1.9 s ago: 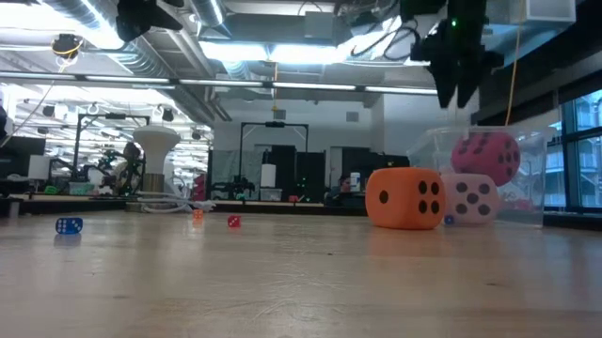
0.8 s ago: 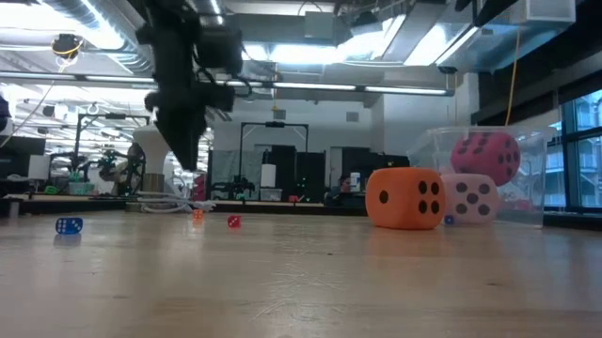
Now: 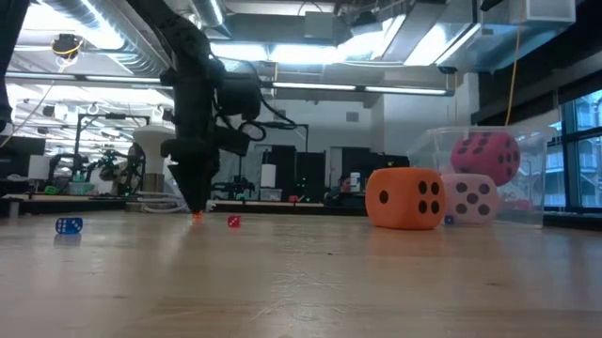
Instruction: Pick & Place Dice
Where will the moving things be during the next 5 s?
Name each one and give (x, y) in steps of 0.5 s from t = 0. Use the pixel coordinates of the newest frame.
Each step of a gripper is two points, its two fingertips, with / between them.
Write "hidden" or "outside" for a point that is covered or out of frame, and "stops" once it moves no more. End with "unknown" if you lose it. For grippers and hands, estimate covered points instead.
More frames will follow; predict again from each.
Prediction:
robot's left gripper: (201, 200)/(197, 201) (196, 207)/(195, 208) (195, 207)/(194, 208) (189, 205)/(189, 205) (245, 138)/(245, 138) outside outside outside outside outside outside
robot's right gripper: outside/(484, 10) outside/(483, 10) outside/(481, 12) outside/(480, 7) outside outside outside outside outside outside outside

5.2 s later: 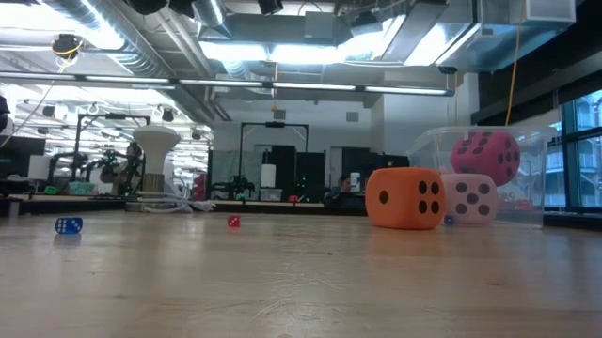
small orange die: hidden hidden hidden hidden hidden (449, 49) (453, 92) (458, 132) (458, 142) (448, 160) hidden
robot's left gripper: outside outside outside outside outside outside (219, 2)/outside (199, 12)/outside (201, 16)/(200, 4) stops
robot's right gripper: outside outside outside outside outside (427, 26)/(431, 29) (455, 86)/(459, 87) (461, 140)/(465, 140) (446, 138)/(459, 140) (437, 135)/(460, 141) (432, 134)/(451, 140)

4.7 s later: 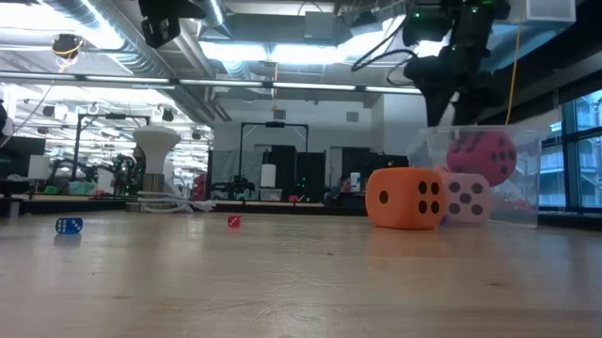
robot's left gripper: (201, 16)/(200, 4) (204, 28)/(204, 18) (217, 106)/(215, 100) (227, 155)/(223, 151) (232, 155)/(228, 152) (229, 187)/(222, 187) (232, 214)/(224, 216) (236, 212)/(229, 215) (234, 213)/(231, 214) (231, 213)/(231, 213) (289, 133)/(289, 133)
robot's right gripper: (432, 133)/(453, 140) (432, 129)/(449, 136) (420, 64)/(434, 77) (447, 50)/(459, 61) (441, 67)/(450, 77) (435, 67)/(445, 77) (434, 67)/(445, 76) (429, 66)/(440, 76) (427, 65)/(438, 75) (428, 65)/(438, 75) (424, 50)/(429, 61)

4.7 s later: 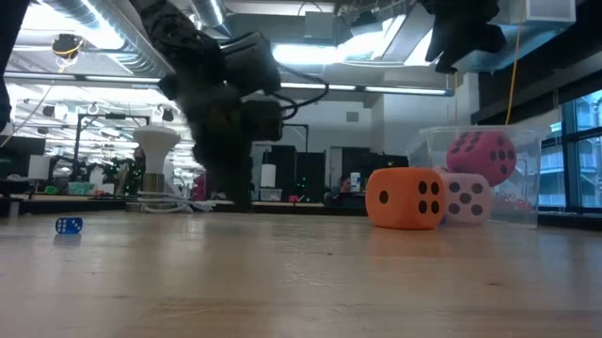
robot's left gripper: (245, 199)/(245, 199) (311, 76)/(311, 76) outside outside outside outside outside outside outside outside outside
robot's right gripper: (428, 63)/(437, 73) (408, 32)/(412, 43) outside outside outside outside outside outside outside outside outside

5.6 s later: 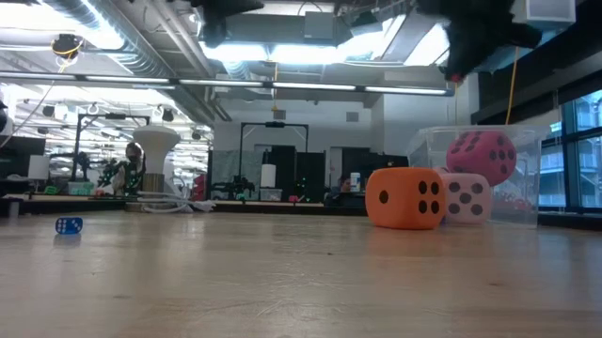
small red die: (455, 78) (460, 115) (451, 137) (452, 153) hidden hidden hidden hidden hidden hidden hidden
robot's left gripper: (257, 3)/outside outside outside outside outside outside outside (191, 6)/outside (190, 9)/outside stops
robot's right gripper: (448, 79)/(453, 81) (455, 118)/(459, 118) (447, 133)/(451, 134) (452, 154)/(456, 154) (445, 153)/(456, 154) (437, 130)/(455, 134) (418, 59)/(422, 74) (418, 70)/(401, 67) (422, 120)/(392, 109) (429, 168)/(390, 146) (432, 193)/(404, 172)

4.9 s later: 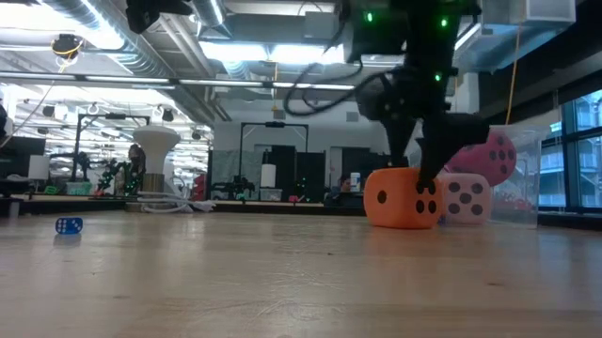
large orange foam die: (404, 198) (401, 193) (371, 197) (348, 195) (345, 194) (343, 193) (341, 190) (338, 188) (336, 185) (346, 137) (388, 76)
robot's right gripper: (422, 184)/(395, 163) (428, 202)/(402, 178) (394, 193)/(373, 173) (369, 189)/(349, 173) (360, 195)/(346, 181) (354, 192)/(347, 184) (353, 190)/(349, 184) (338, 171)/(337, 169) (339, 157)/(340, 158) (353, 117)/(353, 118) (399, 54)/(399, 54)

